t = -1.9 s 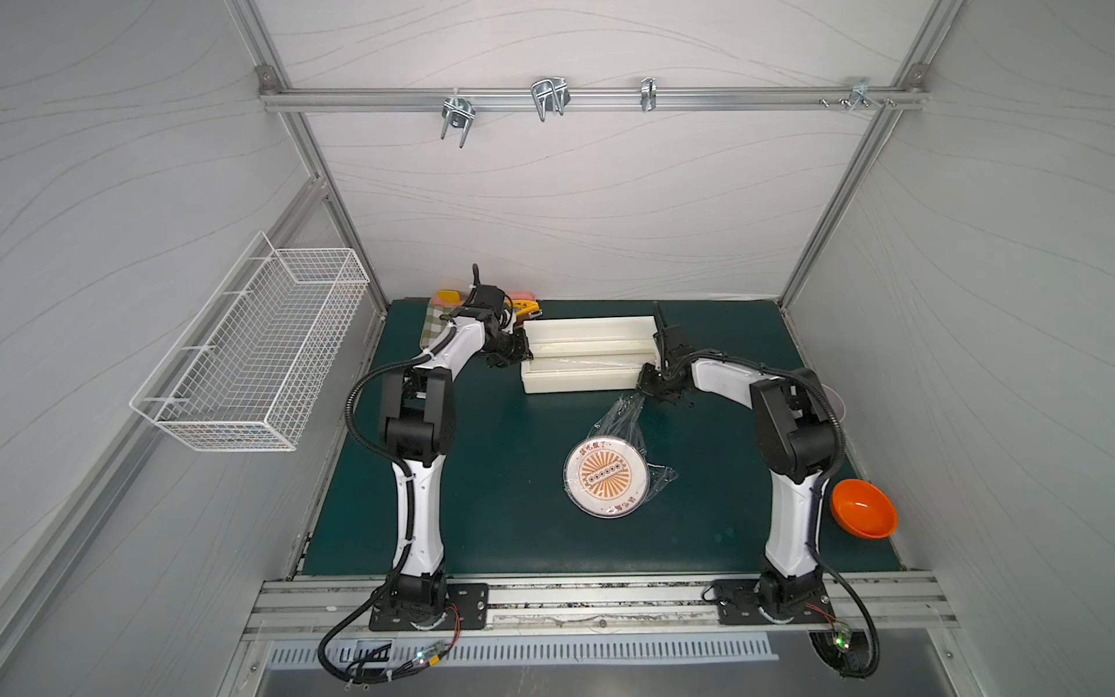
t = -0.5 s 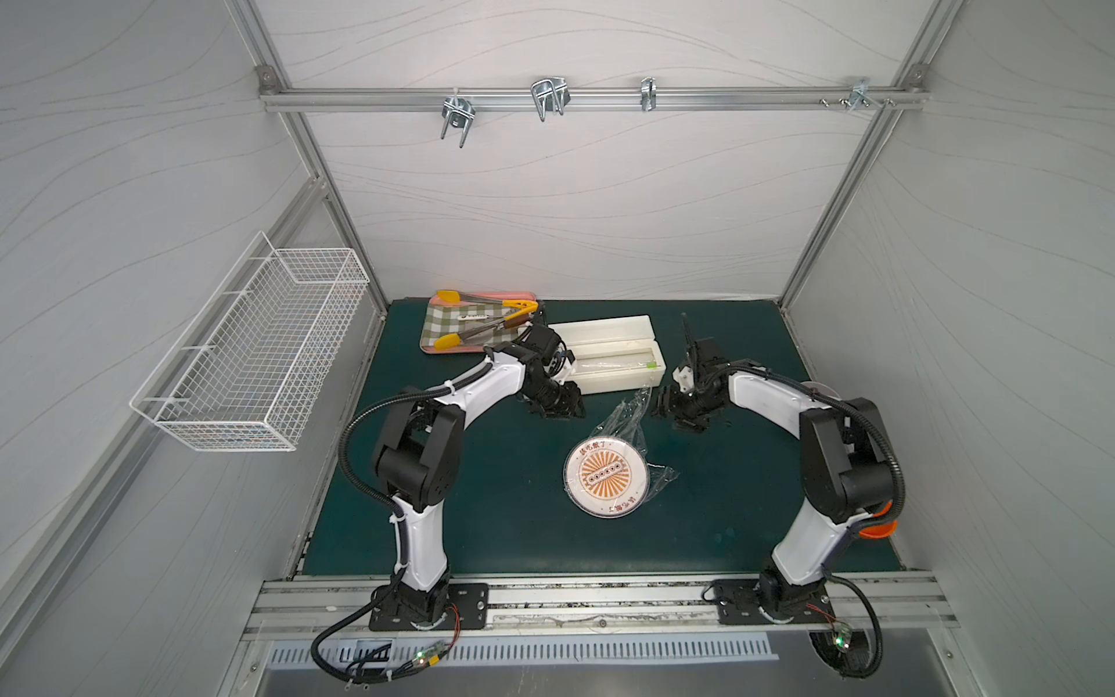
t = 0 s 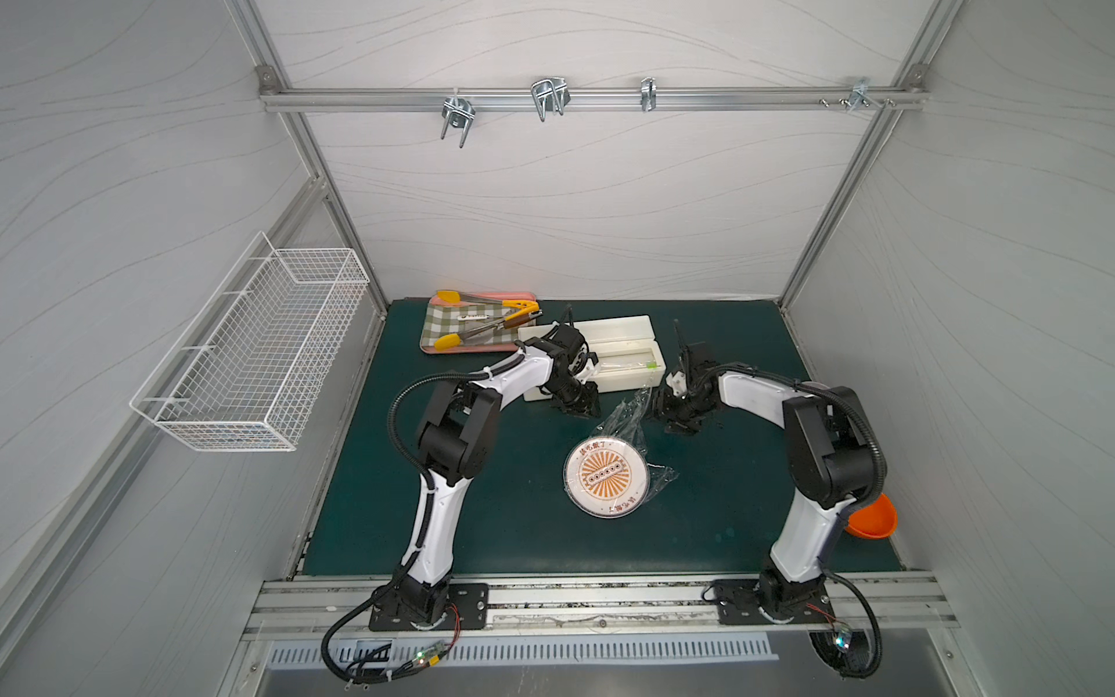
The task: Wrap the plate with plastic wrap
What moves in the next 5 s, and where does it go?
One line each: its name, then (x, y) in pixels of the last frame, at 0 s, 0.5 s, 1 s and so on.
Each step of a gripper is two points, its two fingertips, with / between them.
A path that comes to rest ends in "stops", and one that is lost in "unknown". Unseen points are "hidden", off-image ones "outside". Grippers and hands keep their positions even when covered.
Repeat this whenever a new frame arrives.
white plate with orange pattern: (606, 476) (606, 476) (607, 476) (608, 476) (609, 474) (613, 470) (606, 472) (605, 466) (603, 451) (607, 425) (607, 413)
clear plastic wrap sheet: (617, 458) (617, 458) (617, 458) (618, 458) (617, 456) (615, 453) (608, 454) (604, 451) (603, 445) (609, 423) (610, 412)
robot's left gripper: (592, 416)/(603, 417) (596, 422)/(603, 422) (591, 437)/(600, 438) (589, 435)/(600, 437) (593, 432)/(601, 433) (592, 438)/(594, 438) (588, 431)/(589, 431) (569, 422)/(570, 422) (569, 428)/(570, 428) (548, 407)/(555, 403) (573, 344)/(585, 335)
robot's right gripper: (644, 421)/(664, 429) (637, 420)/(656, 428) (635, 421)/(653, 428) (634, 421)/(652, 428) (648, 467)/(670, 472) (635, 482)/(657, 487) (633, 480)/(636, 482) (637, 474)/(638, 474) (634, 463)/(634, 464) (638, 436)/(638, 437) (636, 425)/(636, 425)

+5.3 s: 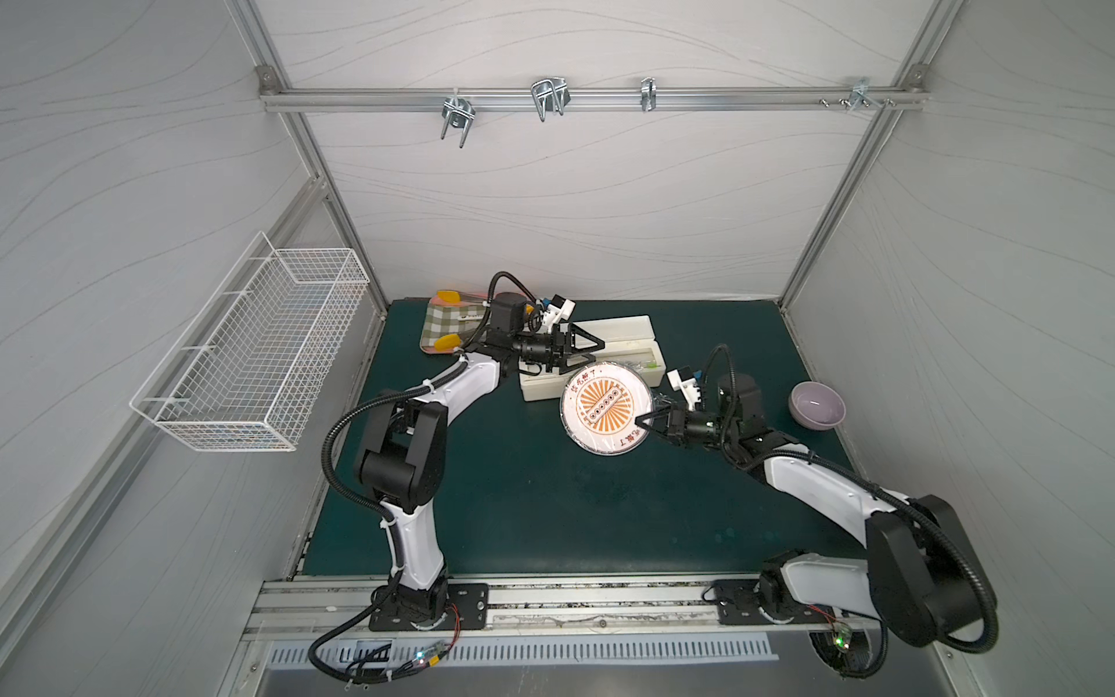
white plate with orange pattern: (606, 408) (606, 378) (604, 358) (602, 357) (605, 355) (607, 352) (608, 343) (608, 339) (604, 347) (599, 352) (600, 361)
white wrap dispenser box: (592, 355) (592, 356) (588, 358) (585, 359) (584, 359) (580, 359) (571, 359) (571, 354) (571, 349) (568, 357) (566, 357)
clear plastic wrap sheet: (610, 408) (610, 378) (605, 360) (604, 358) (607, 357) (608, 354) (610, 344) (610, 341) (606, 347) (603, 352) (605, 361)
robot's left gripper: (596, 357)/(603, 345) (598, 369)/(602, 361) (593, 362)/(595, 359) (592, 362)/(593, 360) (593, 360)/(593, 358) (593, 360)/(594, 357) (594, 349)/(595, 347) (595, 340)/(595, 338) (592, 349)/(593, 347) (586, 356)/(587, 354) (585, 363)/(586, 362)
robot's right gripper: (636, 420)/(636, 421) (634, 394)/(635, 394) (628, 374)/(628, 375) (642, 366)/(647, 377) (655, 353)/(665, 362) (630, 359)/(635, 367) (626, 362)/(626, 362) (639, 365)/(641, 370) (615, 389)/(619, 394) (617, 393)/(621, 398) (676, 378)/(692, 388)

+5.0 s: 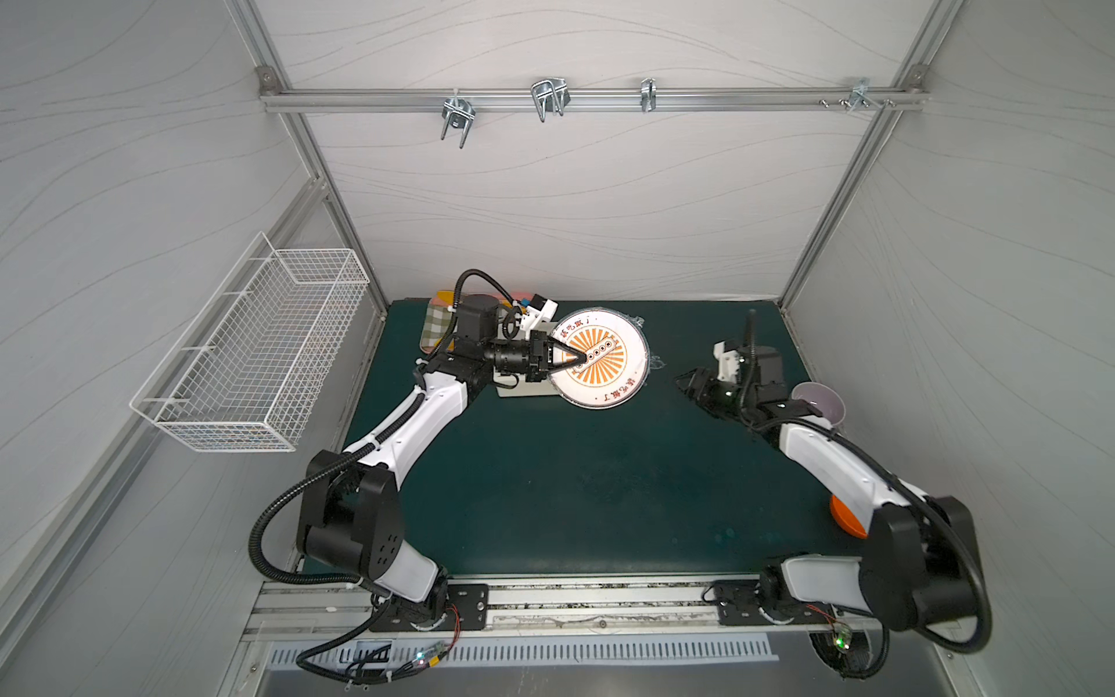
white plate with orange pattern: (599, 357) (610, 409) (610, 393) (606, 394) (599, 423) (597, 449) stops
clear plastic wrap sheet: (605, 357) (613, 409) (612, 393) (608, 395) (599, 425) (597, 449) stops
robot's left gripper: (585, 360)/(586, 359) (597, 408)/(598, 407) (597, 395)/(599, 393) (596, 392)/(597, 390) (589, 425)/(591, 423) (590, 452)/(592, 451) (566, 457)/(588, 443) (555, 458)/(578, 448) (558, 469)/(577, 460) stops
robot's right gripper: (670, 381)/(684, 390) (667, 338)/(681, 350) (627, 383)/(629, 391) (626, 418)/(625, 424) (667, 438)/(680, 453) (635, 436)/(651, 443) (631, 430)/(647, 435) (627, 428)/(639, 427) (607, 422)/(622, 417) (606, 431)/(622, 426) (606, 427)/(624, 426)

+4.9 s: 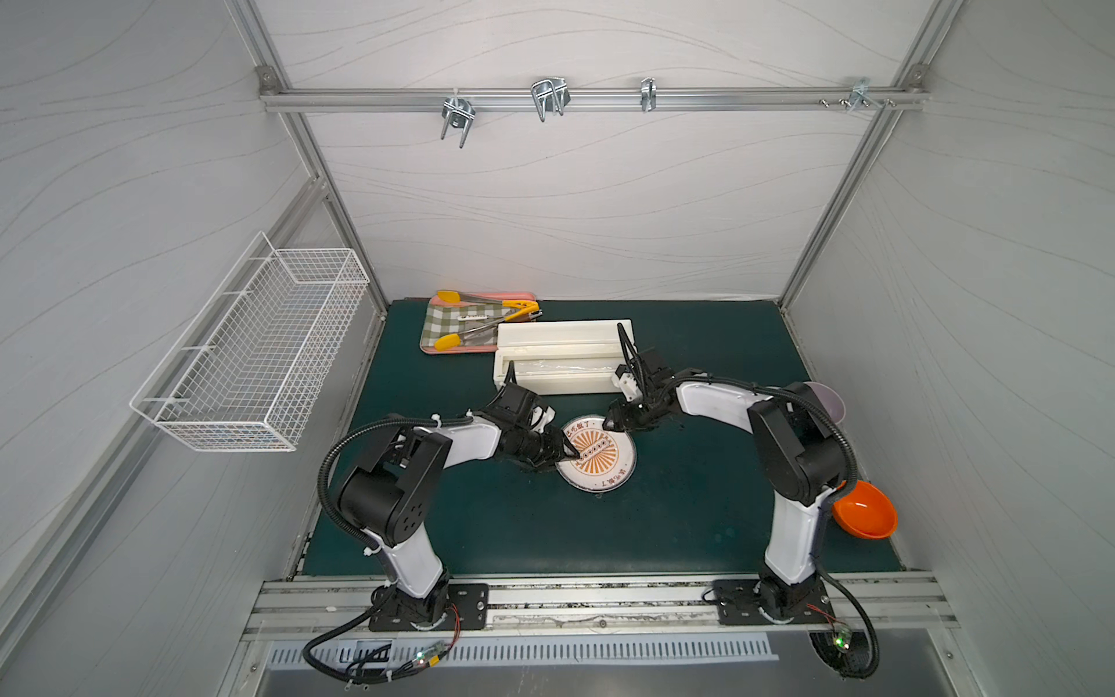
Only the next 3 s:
robot's left gripper: (566, 465)/(580, 457) (539, 463)/(561, 452) (559, 465)/(567, 462) (560, 457)/(567, 454) (518, 420)/(547, 416) (418, 413)/(455, 402) (423, 413)/(463, 404)
robot's right gripper: (604, 428)/(620, 426) (626, 430)/(646, 429) (627, 459)/(637, 460) (624, 463)/(632, 465) (653, 405)/(687, 409) (727, 400)/(771, 407) (710, 399)/(751, 401)

